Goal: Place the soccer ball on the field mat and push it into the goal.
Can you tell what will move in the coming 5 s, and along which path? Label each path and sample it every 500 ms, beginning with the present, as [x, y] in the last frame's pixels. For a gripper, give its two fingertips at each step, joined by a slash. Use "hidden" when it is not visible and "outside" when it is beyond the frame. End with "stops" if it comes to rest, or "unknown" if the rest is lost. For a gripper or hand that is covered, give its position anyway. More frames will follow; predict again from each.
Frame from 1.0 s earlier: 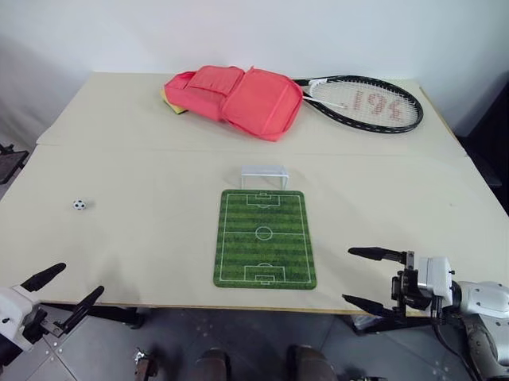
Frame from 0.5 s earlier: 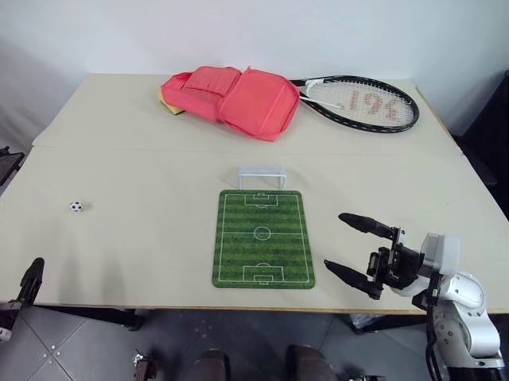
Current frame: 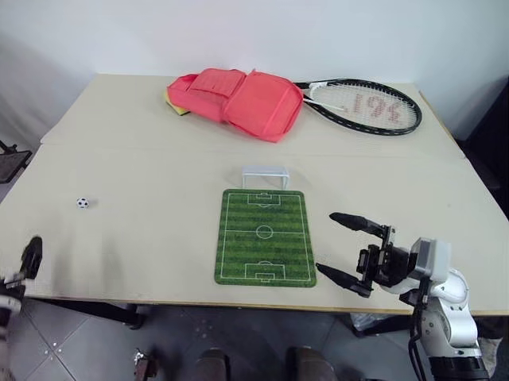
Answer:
small soccer ball: [83, 203] [74, 206] [77, 206] [89, 192] [218, 232] [263, 260] [266, 269] [267, 269] [267, 270] [269, 271] hidden
left gripper: [37, 237]/[38, 243] [55, 201]/[91, 197] [72, 203]/[99, 200] [90, 187]/[105, 187] [225, 227]/[229, 238] [271, 256]/[274, 270] [275, 263]/[278, 279] [279, 254]/[280, 286] [263, 256]/[265, 285] [243, 259]/[244, 278] [255, 232]/[257, 244]
right gripper: [329, 216]/[316, 264] [327, 225]/[313, 272] [330, 229]/[313, 273] [338, 213]/[318, 256] [376, 230]/[365, 277] [390, 247]/[384, 296] [392, 254]/[389, 303] [388, 255]/[386, 303] [382, 251]/[379, 298] [380, 239]/[372, 284] [379, 232]/[365, 272]

